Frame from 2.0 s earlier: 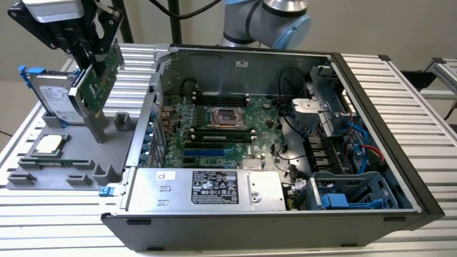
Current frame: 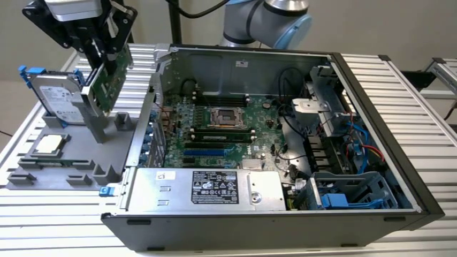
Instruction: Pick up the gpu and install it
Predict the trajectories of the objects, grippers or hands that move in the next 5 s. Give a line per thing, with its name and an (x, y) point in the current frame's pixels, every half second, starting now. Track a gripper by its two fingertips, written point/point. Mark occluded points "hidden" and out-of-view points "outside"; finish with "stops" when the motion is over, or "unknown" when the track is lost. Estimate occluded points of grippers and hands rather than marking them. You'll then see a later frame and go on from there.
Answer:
green and black graphics card: (108, 79) (112, 79) (116, 80) (120, 80) (124, 80) (128, 80) (133, 80) (137, 80) (141, 80) (145, 80) (149, 80)
gripper: (110, 71)/(110, 71) (114, 71)/(114, 71) (119, 71)/(119, 71) (122, 71)/(122, 71) (127, 72)/(127, 72) (132, 72)/(132, 72) (136, 72)/(136, 72) (141, 72)/(141, 72) (145, 72)/(145, 72) (149, 72)/(149, 72) (153, 72)/(153, 72)

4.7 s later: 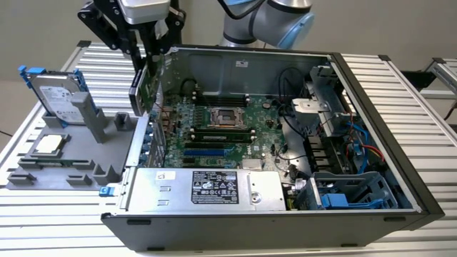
green and black graphics card: (146, 80) (150, 80) (154, 80) (158, 80) (162, 80) (167, 80) (171, 80) (174, 80) (178, 80) (183, 80) (188, 80)
gripper: (151, 72)/(151, 72) (155, 72)/(155, 72) (159, 72)/(159, 72) (163, 73)/(163, 73) (167, 73)/(167, 73) (172, 73)/(172, 73) (176, 73)/(176, 73) (180, 73)/(180, 73) (184, 73)/(184, 73) (188, 73)/(188, 73) (193, 73)/(193, 73)

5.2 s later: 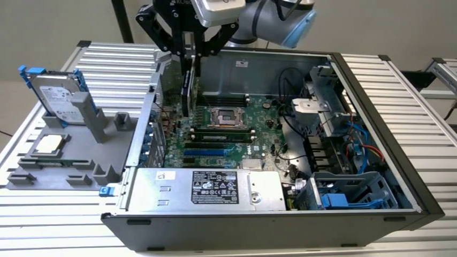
green and black graphics card: (190, 80) (195, 80) (201, 80) (205, 80) (208, 80) (210, 80) (210, 80) (212, 80) (218, 80) (224, 79) (226, 79)
gripper: (195, 73)/(195, 73) (199, 74)/(199, 74) (204, 74)/(204, 74) (209, 74)/(209, 74) (213, 74)/(213, 74) (214, 74)/(214, 74) (214, 74)/(214, 74) (214, 74)/(214, 74) (220, 74)/(220, 74) (226, 74)/(226, 74) (229, 74)/(229, 74)

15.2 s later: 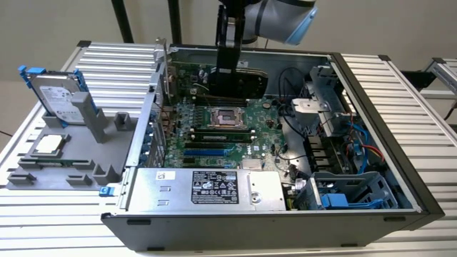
green and black graphics card: (217, 81) (218, 81) (219, 82) (220, 83) (221, 84) (222, 85) (223, 85) (224, 86) (224, 87) stops
gripper: (226, 78)/(226, 78) (227, 81)/(227, 81) (227, 81)/(227, 81) (228, 82)/(228, 82) (230, 83)/(230, 83) (232, 85)/(232, 85) stops

